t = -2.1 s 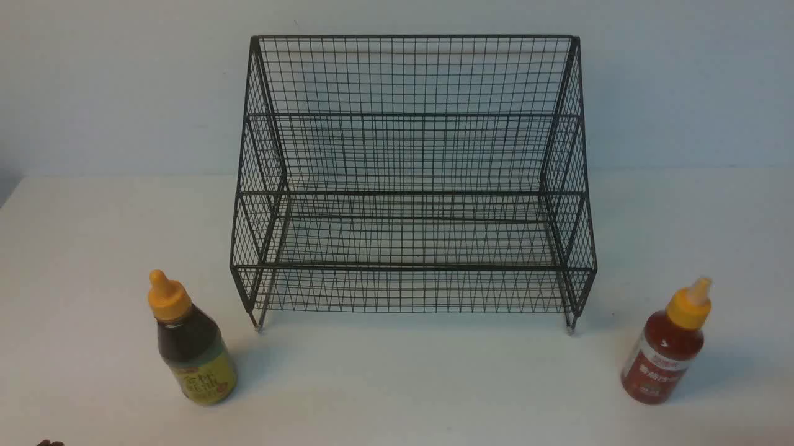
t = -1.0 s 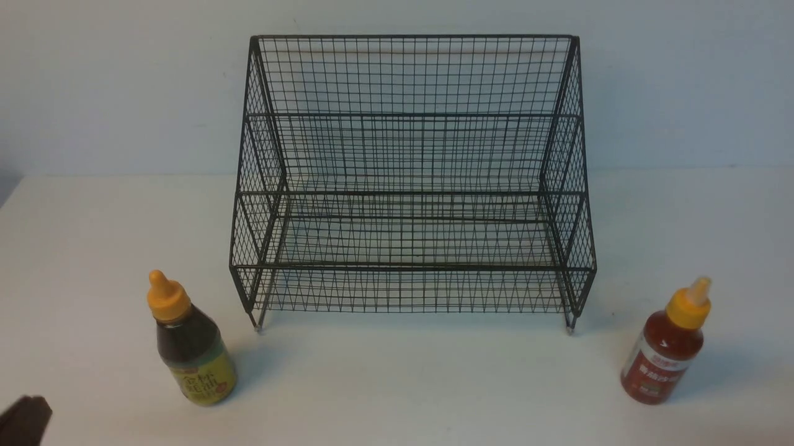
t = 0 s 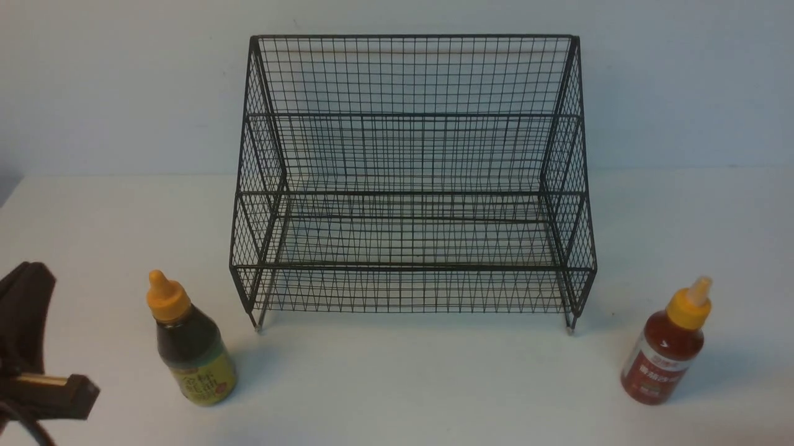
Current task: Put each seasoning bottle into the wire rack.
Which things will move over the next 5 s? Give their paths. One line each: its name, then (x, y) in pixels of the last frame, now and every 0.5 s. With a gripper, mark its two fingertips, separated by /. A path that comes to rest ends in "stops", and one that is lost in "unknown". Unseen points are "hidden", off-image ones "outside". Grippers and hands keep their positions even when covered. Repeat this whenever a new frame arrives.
dark sauce bottle with yellow-green label: (193, 344) (193, 344) (193, 344) (191, 343) (168, 325) (100, 229) (151, 112) (269, 104) (319, 89) (312, 103) (307, 96)
robot's left gripper: (43, 270)/(43, 270) (152, 256)/(173, 260) (157, 276)/(199, 283) (183, 288)/(210, 293) (163, 274)/(192, 281) (56, 138)/(94, 141) (131, 15)/(168, 22) (273, 17)/(309, 27) (328, 18)/(359, 28) (308, 40)/(336, 45) (281, 3)/(313, 8)

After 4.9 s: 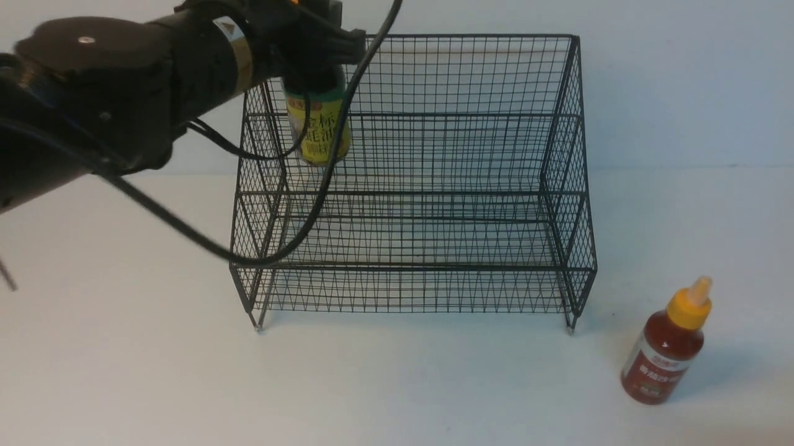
dark sauce bottle with yellow-green label: (315, 83) (273, 150) (283, 193) (291, 176) (298, 159) (299, 138) (280, 157) (306, 179) (319, 159) (299, 183) (306, 201)
robot's left gripper: (305, 4)/(336, 8) (263, 83)/(294, 87) (282, 132)/(310, 137) (290, 145)/(318, 151) (297, 135)/(324, 140) (288, 62)/(319, 67) (296, 66)/(327, 76) (322, 120)/(351, 133) (317, 94)/(346, 105) (306, 115)/(336, 128) (319, 145)/(346, 156)

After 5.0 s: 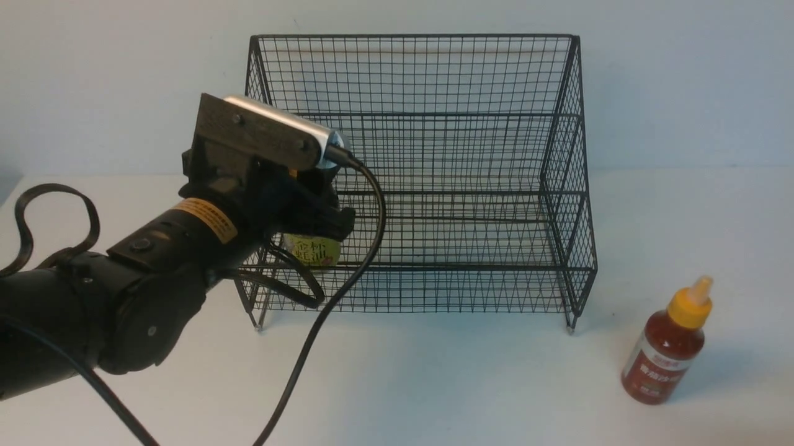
dark sauce bottle with yellow-green label: (306, 201) (310, 223) (313, 237) stops
robot's left gripper: (319, 145)/(346, 156) (320, 182)/(346, 190) (298, 150)/(350, 165) (177, 103)/(201, 111) outside outside outside stops

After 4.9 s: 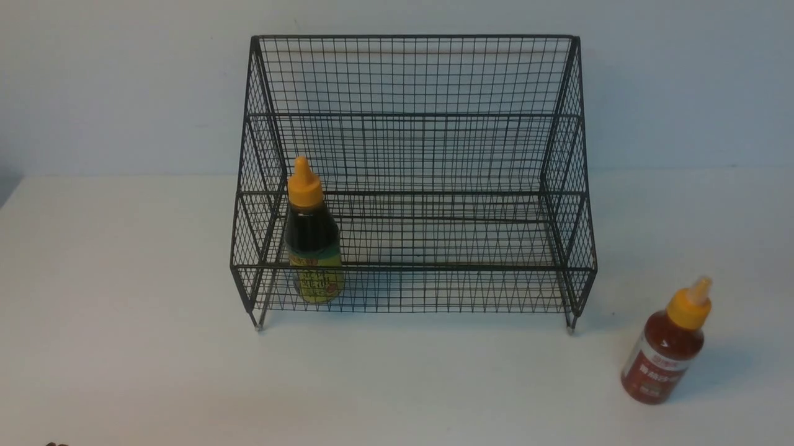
red sauce bottle with yellow cap: (666, 347) (666, 347) (666, 347) (666, 347) (666, 347) (664, 349) (639, 271) (574, 172) (503, 211) (484, 237) (481, 242)
robot's right gripper: outside outside outside outside (675, 251)/(726, 248) (647, 296)/(689, 290) (683, 238)/(715, 230) (559, 102)/(590, 91) (474, 163)/(499, 152) (457, 194)/(480, 184) (460, 154)/(499, 139)

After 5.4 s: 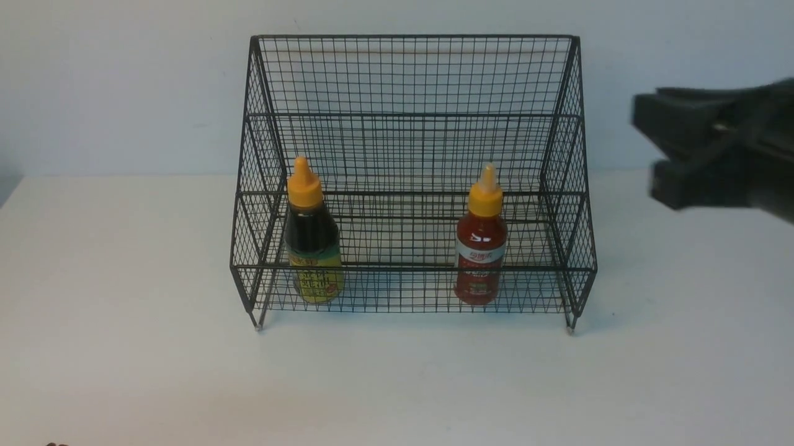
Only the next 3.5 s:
robot's right gripper: (653, 110)/(666, 106) outside outside outside outside stops

